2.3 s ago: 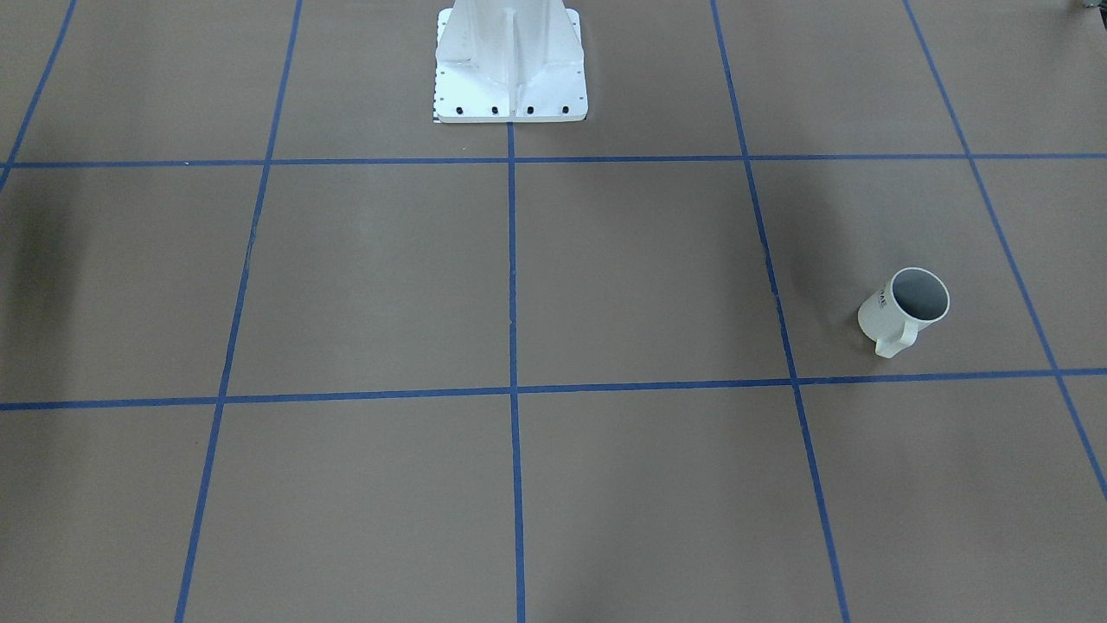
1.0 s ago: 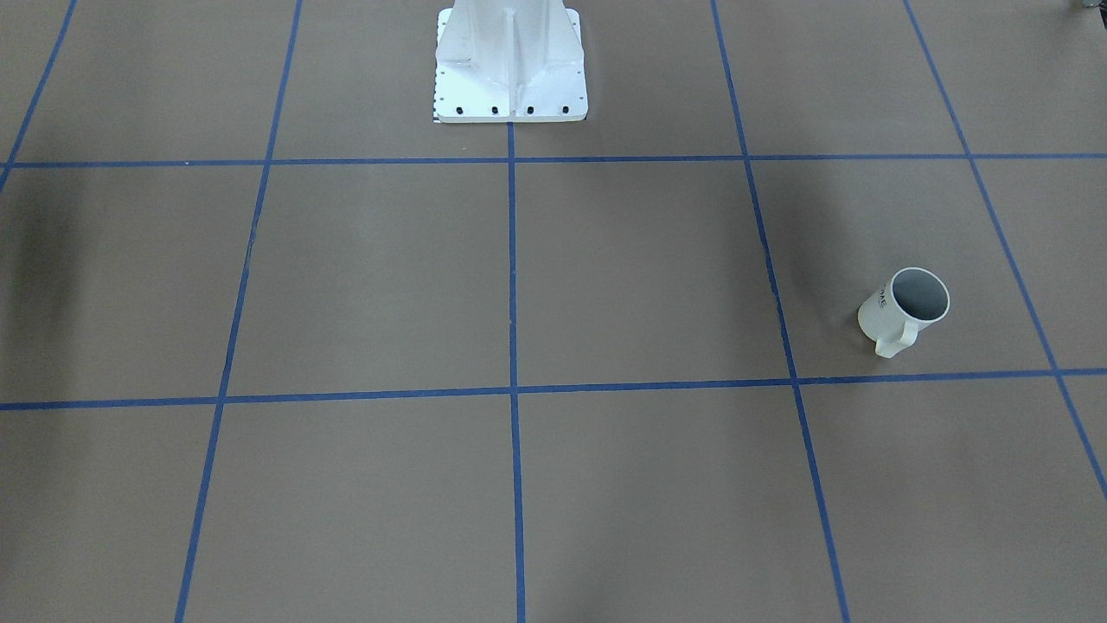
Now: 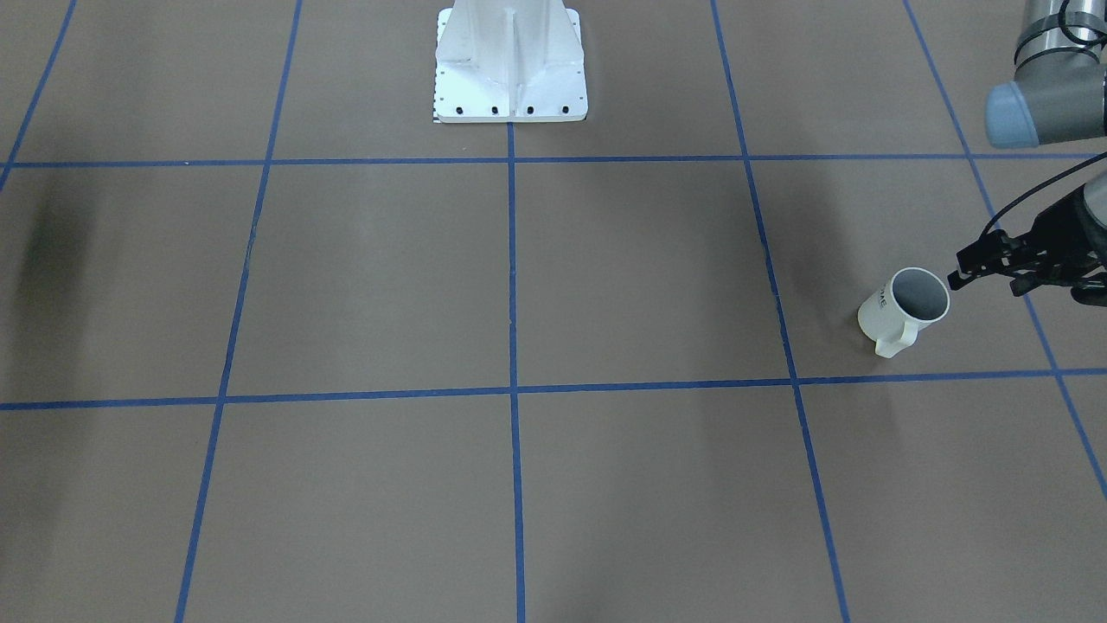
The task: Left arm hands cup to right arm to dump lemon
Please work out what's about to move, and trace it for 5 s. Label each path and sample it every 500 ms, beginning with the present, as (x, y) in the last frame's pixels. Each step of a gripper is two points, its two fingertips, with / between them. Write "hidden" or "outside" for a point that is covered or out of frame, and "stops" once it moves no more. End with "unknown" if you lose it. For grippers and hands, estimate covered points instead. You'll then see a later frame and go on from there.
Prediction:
white mug: (903, 311) (903, 311) (903, 311) (857, 307) (774, 299) (695, 302) (625, 322) (554, 342) (513, 336) (489, 315) (478, 294)
yellow-green lemon: hidden hidden hidden hidden hidden (697, 302) (627, 325) (557, 347) (519, 341) (497, 319) (487, 297)
robot's left gripper: (1011, 292)/(952, 285) (974, 293)/(916, 288) (954, 298)/(913, 295) (906, 289)/(904, 289) (847, 281)/(844, 281) (705, 275)/(702, 276) (619, 297)/(616, 298) (569, 316)/(567, 318) (524, 303)/(522, 306) (507, 280)/(505, 282) (492, 249)/(490, 251)
robot's right gripper: outside outside outside outside (106, 370)/(35, 380) (281, 354)/(210, 359) (422, 300)/(352, 311) (480, 258)/(409, 275) (501, 238)/(428, 255) stops

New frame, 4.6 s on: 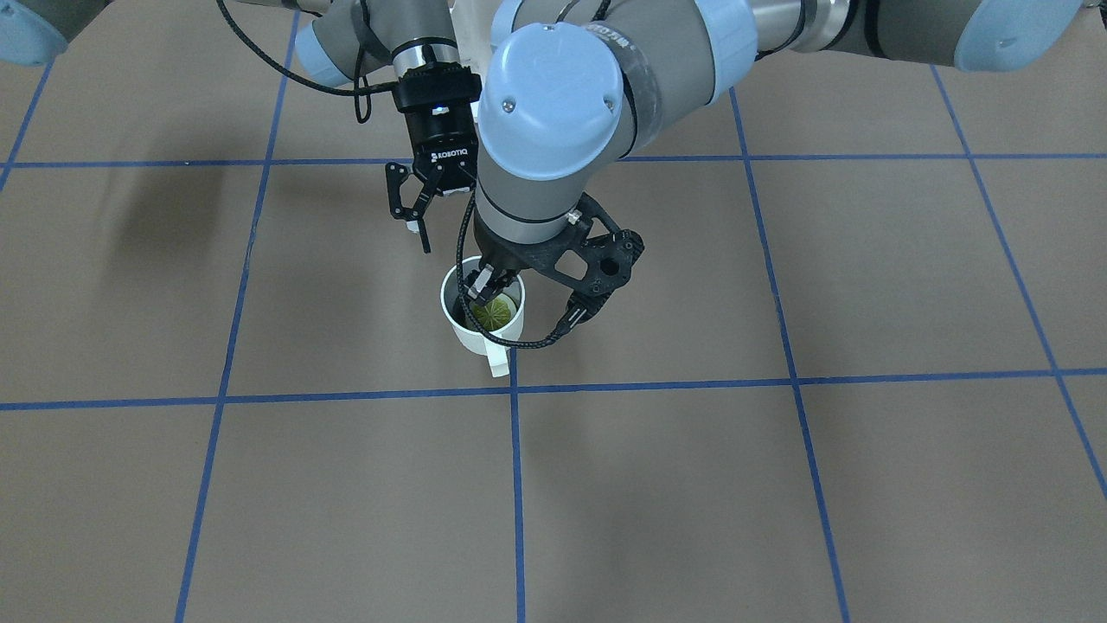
white mug: (483, 310) (476, 288) (470, 267) (470, 251) (468, 243) (463, 241) (456, 243) (449, 244) (338, 276) (129, 304) (3, 279)
yellow-green lemon: (491, 313) (486, 292) (480, 270) (480, 255) (477, 247) (470, 247) (462, 248) (454, 249) (349, 278) hidden hidden
robot's left gripper: (505, 275)/(503, 277) (490, 242)/(488, 244) (490, 233)/(488, 235) (497, 218)/(495, 220) (493, 211)/(490, 213) (490, 208)/(488, 210) (497, 198)/(476, 217) (536, 180)/(478, 232) (593, 211)/(535, 265) (633, 239)/(577, 291) (645, 252)/(590, 304)
robot's right gripper: (504, 237)/(431, 252) (505, 237)/(432, 253) (504, 238)/(430, 254) (504, 239)/(430, 255) (506, 238)/(432, 255) (503, 243)/(434, 259) (499, 246)/(434, 261) (488, 249)/(423, 263) (397, 275)/(330, 290) (178, 307)/(105, 321) outside

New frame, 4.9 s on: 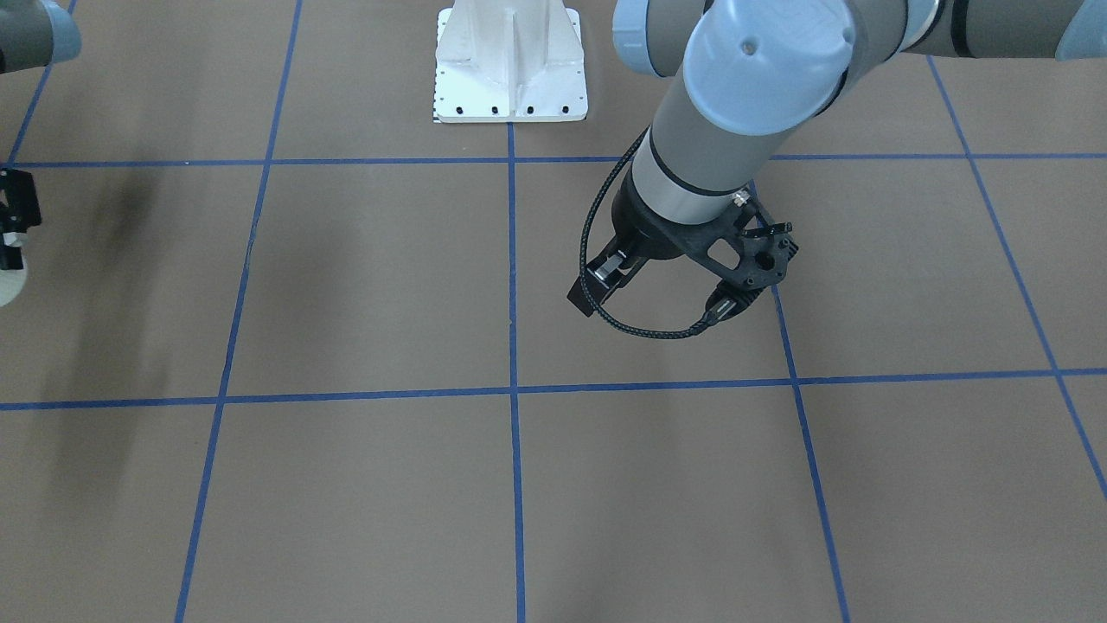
robot's left gripper: (643, 250)/(587, 301) (651, 259)/(596, 312) (651, 260)/(596, 313) (652, 261)/(597, 314) (650, 260)/(595, 312) (647, 259)/(593, 312) (650, 265)/(594, 317) (654, 272)/(599, 324) stops
robot's right gripper: (8, 274)/outside outside outside outside outside outside outside outside outside outside outside

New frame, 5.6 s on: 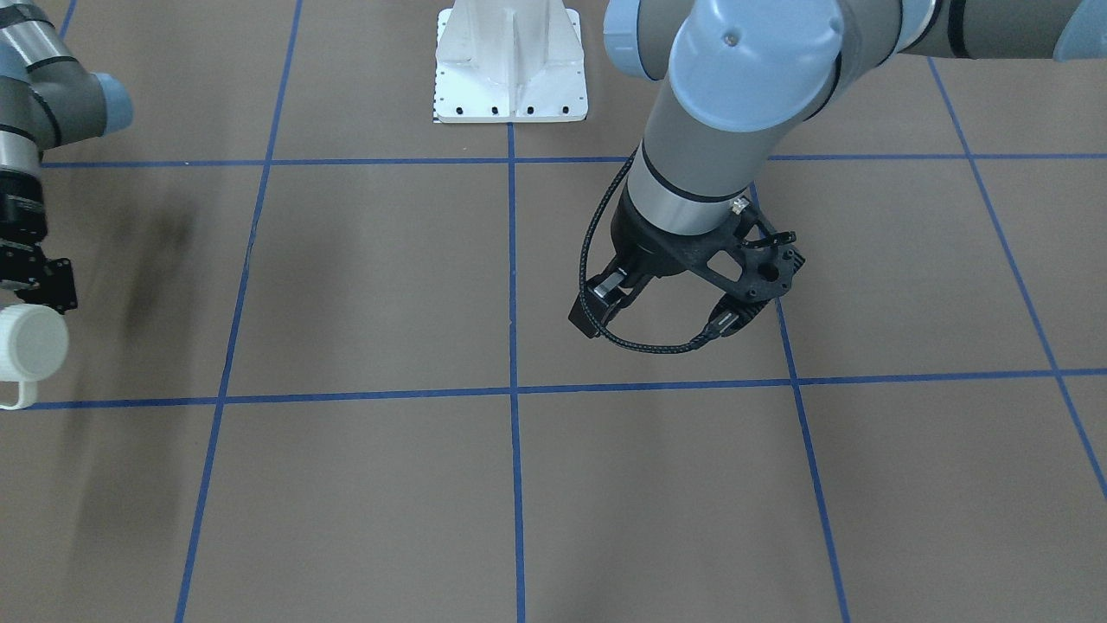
white mug: (24, 348) (196, 352) (328, 333) (401, 314) (430, 308) (440, 303) (444, 301) (442, 301) stops
robot's left gripper: (650, 273)/(592, 325) (633, 278)/(574, 329) (584, 274)/(518, 321) (543, 283)/(473, 328) (509, 262)/(448, 299) (493, 252)/(442, 282) (489, 252)/(443, 279) (483, 250)/(443, 273) (478, 250)/(443, 270) (473, 253)/(448, 267) (462, 258)/(459, 260)
robot's right gripper: outside/(44, 350) (217, 352)/(217, 359) (386, 326)/(335, 339) (451, 313)/(387, 329) (468, 314)/(403, 325) (481, 304)/(416, 317) stops

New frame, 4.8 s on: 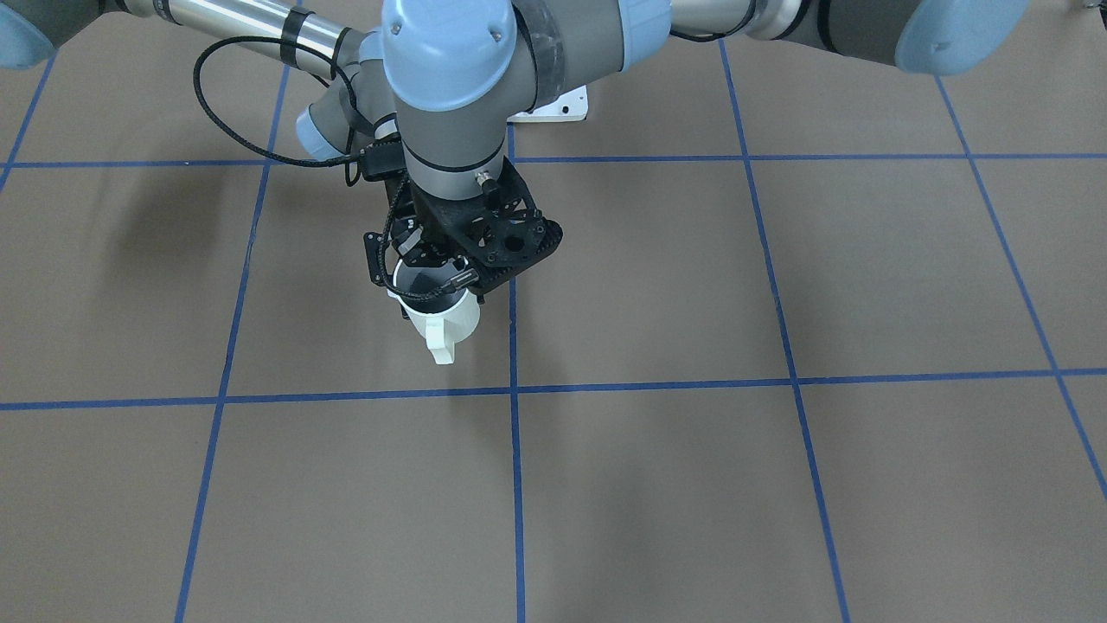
white mug: (438, 303) (431, 297) (426, 291) (431, 291) (589, 268) (740, 247) (821, 244) (902, 241) (904, 238) (900, 236) (896, 234)
robot's left gripper: (464, 258)/(457, 262) (460, 255)/(457, 257) (455, 248)/(452, 250) (466, 244)/(463, 246) (604, 233)/(601, 234) (778, 225)/(775, 226) (885, 232)/(882, 232) (942, 228)/(940, 228) (937, 222)/(935, 222) (932, 223)/(927, 222) (1000, 228)/(954, 224)
robot's right gripper: (477, 304)/(411, 318) (473, 306)/(405, 320) (476, 305)/(405, 319) (466, 307)/(396, 320) (409, 327)/(338, 341) (348, 373)/(275, 388) (251, 387)/(176, 409) (176, 375)/(101, 399) (135, 369)/(60, 395) (119, 366)/(44, 392) (47, 356)/outside

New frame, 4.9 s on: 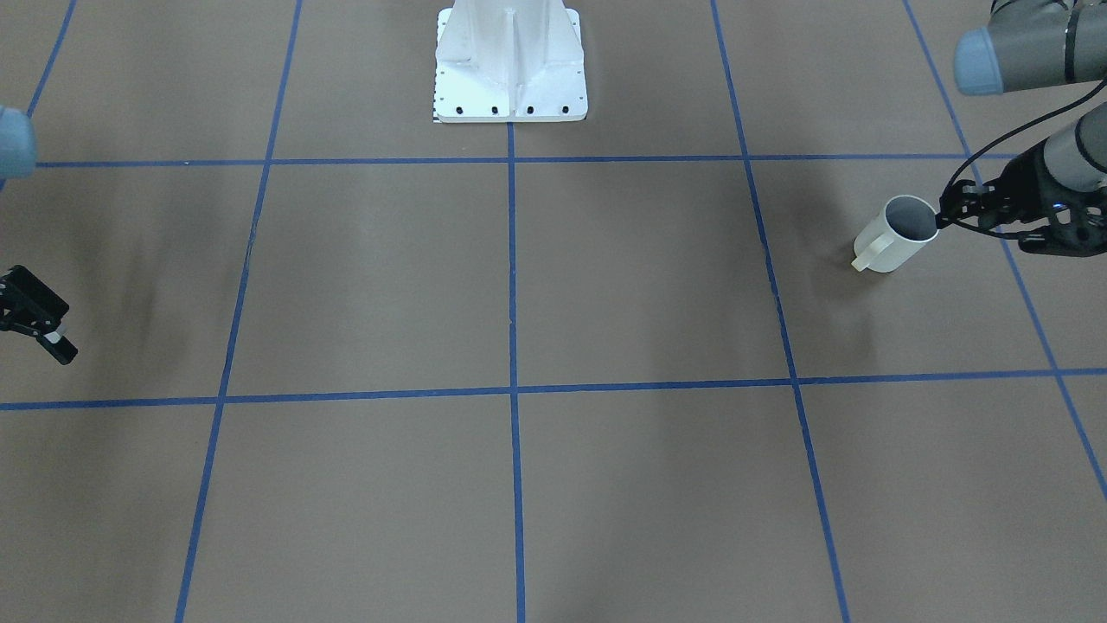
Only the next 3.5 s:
robot's left gripper: (980, 227)/(940, 224) (1067, 229)/(1002, 221) (1101, 230)/(1033, 221) outside/(1081, 230) outside outside stops
robot's right gripper: (63, 359)/outside outside outside outside outside outside outside outside

